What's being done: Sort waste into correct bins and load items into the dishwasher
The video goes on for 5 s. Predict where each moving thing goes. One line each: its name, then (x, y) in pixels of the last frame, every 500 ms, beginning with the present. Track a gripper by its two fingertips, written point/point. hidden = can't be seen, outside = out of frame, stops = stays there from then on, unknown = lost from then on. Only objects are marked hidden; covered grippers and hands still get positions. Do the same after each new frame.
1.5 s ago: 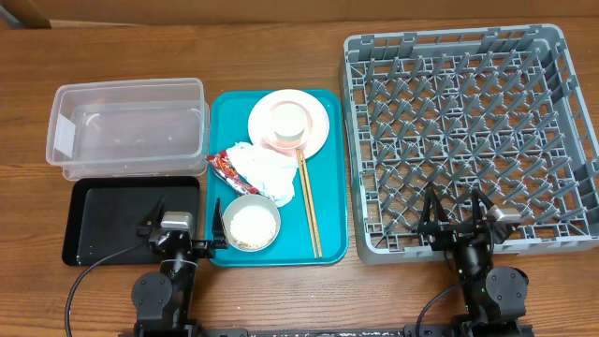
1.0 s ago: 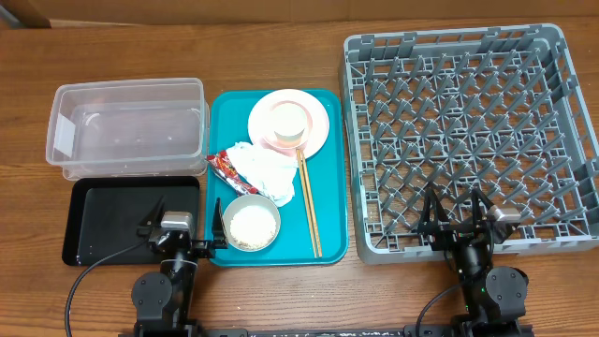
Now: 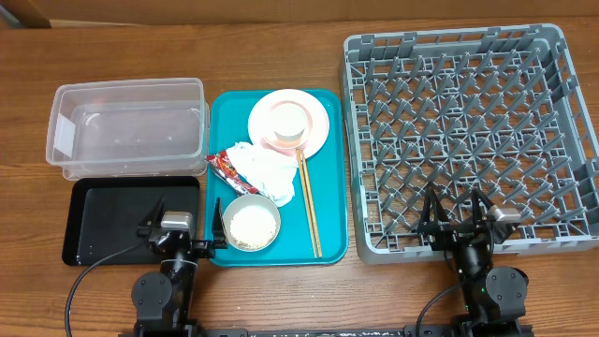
robot's left gripper: (166, 196)/(217, 199) (166, 196)/(217, 199) (164, 197)/(215, 199) (162, 194)/(214, 196) (153, 187)/(209, 188) (191, 147)/(228, 141) (190, 156)/(233, 147) (217, 170)/(255, 164) (237, 163)/(269, 158) (254, 174)/(279, 171) (261, 176)/(269, 175)

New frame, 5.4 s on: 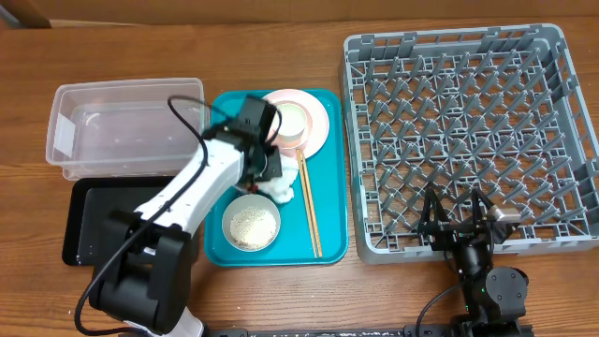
crumpled white napkin: (267, 172) (232, 143) (137, 138) (139, 144) stops
robot's left gripper: (264, 170)/(264, 170) (217, 118)/(217, 118) (115, 121)/(115, 121) (117, 138)/(132, 128) (138, 144)/(172, 118) (178, 143)/(225, 125) (209, 161)/(259, 148) (221, 188)/(259, 171) (231, 189)/(256, 174) (237, 190)/(253, 180) (244, 185)/(244, 185)

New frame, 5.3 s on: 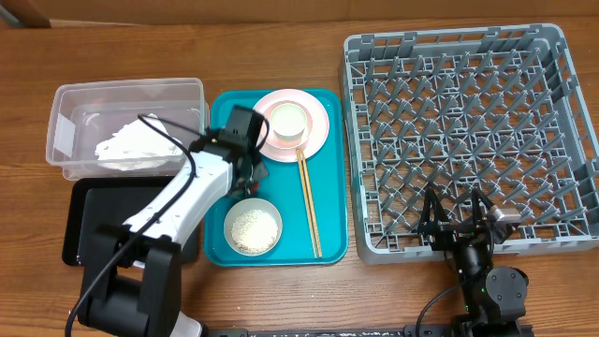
red snack wrapper: (237, 173) hidden (162, 119) stops
robot's left gripper: (244, 175)/(244, 175) (195, 116)/(195, 116) (144, 130)/(163, 113) (186, 139)/(209, 126) (267, 194)/(286, 194) (275, 227)/(289, 228) (276, 229)/(285, 229) (277, 227)/(283, 227) (275, 225)/(279, 226) (275, 227)/(278, 227) (274, 230)/(274, 230)

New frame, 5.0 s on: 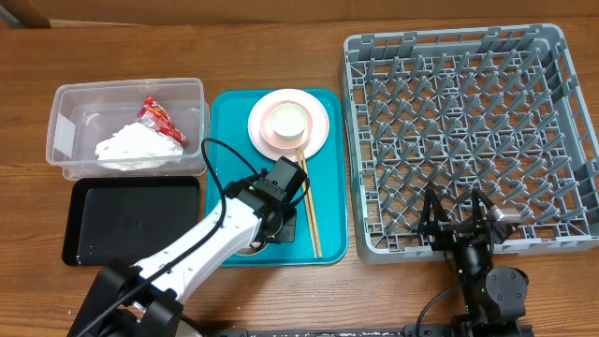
gray bowl: (245, 227) (236, 210) (201, 180) (158, 178) (135, 192) (132, 196) (146, 188) (200, 172) (244, 201) stops
white rice: (246, 230) (233, 213) (194, 185) (153, 199) (137, 228) (132, 224) stops
robot's left gripper: (274, 230)/(274, 230) (276, 205)/(276, 205) (210, 166)/(210, 165) (159, 170)/(159, 170) (116, 192)/(116, 192) (119, 194)/(119, 194) (134, 186)/(134, 186) (221, 165)/(221, 165) (276, 206)/(276, 206) (272, 205)/(273, 206) (267, 186)/(277, 186)

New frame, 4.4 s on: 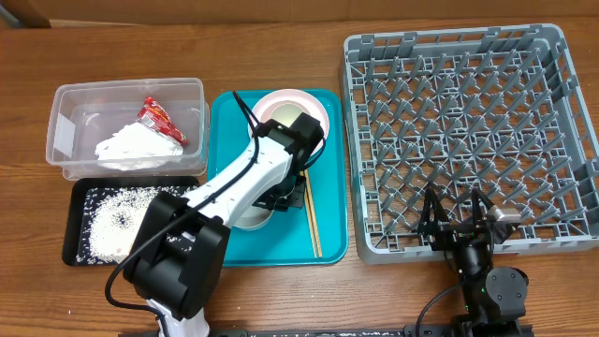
wooden chopstick: (307, 203) (307, 203) (307, 203) (307, 203) (307, 203) (307, 203) (307, 203) (306, 203) (305, 203) (304, 193) (335, 157)
wooden chopstick: (312, 203) (312, 203) (312, 203) (312, 203) (312, 203) (312, 203) (312, 203) (316, 203) (325, 200) stops
robot's left gripper: (274, 207)/(275, 207) (267, 199)/(275, 200) (228, 101)/(240, 98) (107, 111)/(126, 98) (88, 122)/(137, 89) stops
robot's right gripper: (429, 190)/(474, 189) (427, 193)/(471, 192) (432, 149)/(482, 151) (294, 159)/(327, 155) (283, 173)/(307, 165) (289, 186)/(300, 183) (292, 190)/(305, 186) (296, 193)/(309, 189) (298, 193)/(307, 190) (302, 193)/(303, 193) (327, 148)/(327, 148)

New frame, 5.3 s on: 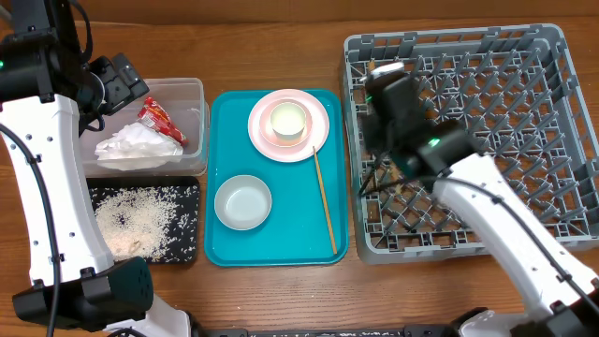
wooden chopstick: (386, 126) (405, 118) (394, 129) (397, 143) stops
wooden chopstick: (325, 200) (325, 200) (325, 200) (325, 200) (325, 200) (325, 200) (326, 198) (348, 167) (368, 143) (383, 149) (398, 154)
robot's right gripper: (384, 118)/(385, 118) (401, 110)/(402, 110) (388, 118)/(396, 116) (327, 158)/(340, 154) (311, 173)/(332, 167) (309, 166)/(328, 160) (319, 172)/(323, 171) (320, 160)/(321, 160) (376, 103)/(377, 103) (395, 108)/(397, 107) (389, 112)/(396, 111)

